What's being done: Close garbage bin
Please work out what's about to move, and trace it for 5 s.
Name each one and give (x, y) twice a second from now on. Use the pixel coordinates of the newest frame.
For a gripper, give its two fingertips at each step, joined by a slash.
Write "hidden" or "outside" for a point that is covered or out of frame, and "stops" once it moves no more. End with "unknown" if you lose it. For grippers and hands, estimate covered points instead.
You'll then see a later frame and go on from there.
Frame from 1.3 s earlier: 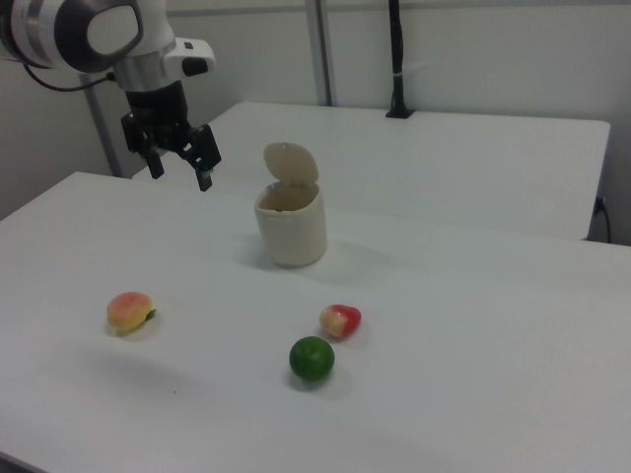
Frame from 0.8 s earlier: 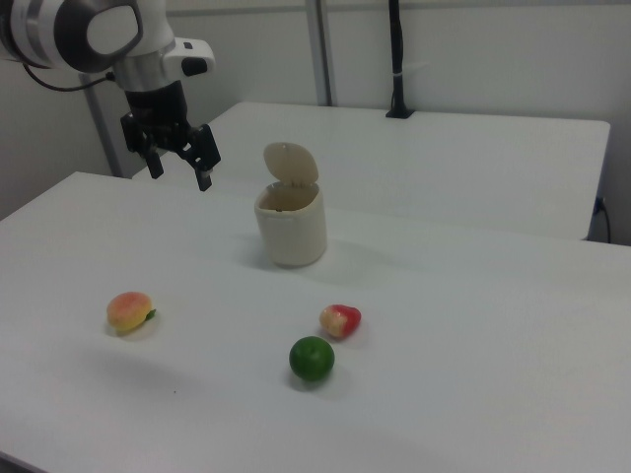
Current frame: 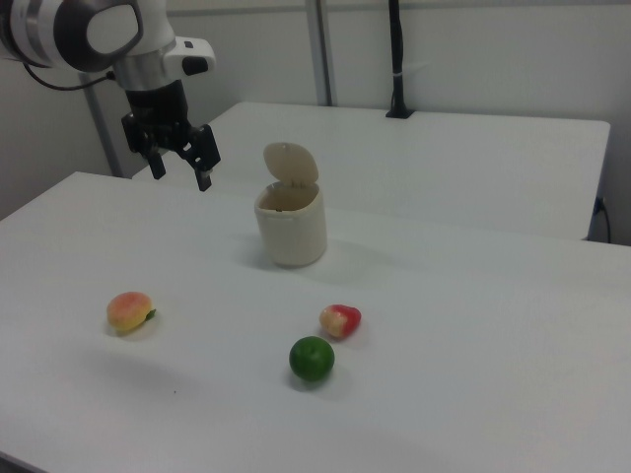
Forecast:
gripper: (207, 187)/(164, 178) (202, 186)/(180, 181) (189, 184)/(184, 183) (192, 182)/(192, 182) (227, 152)/(226, 152) (269, 134)/(269, 134) (290, 126)/(290, 126) (296, 124)/(296, 124) (293, 129)/(292, 129) (296, 141)/(296, 141) (297, 145)/(296, 145)

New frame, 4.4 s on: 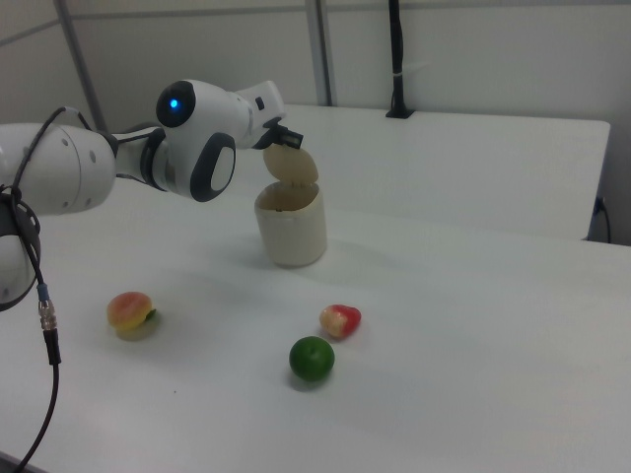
cream garbage bin lid: (291, 164) (290, 166) (289, 169) (289, 176) (289, 187) (289, 196) stops
gripper: (296, 141)/(296, 141) (296, 142)/(296, 142) (296, 154)/(296, 154) (290, 166)/(290, 166) (286, 182)/(286, 182) (284, 197)/(284, 197) (284, 199)/(283, 199) (283, 200)/(283, 200) (284, 196)/(284, 196) (266, 187)/(262, 185) (244, 193)/(210, 182)

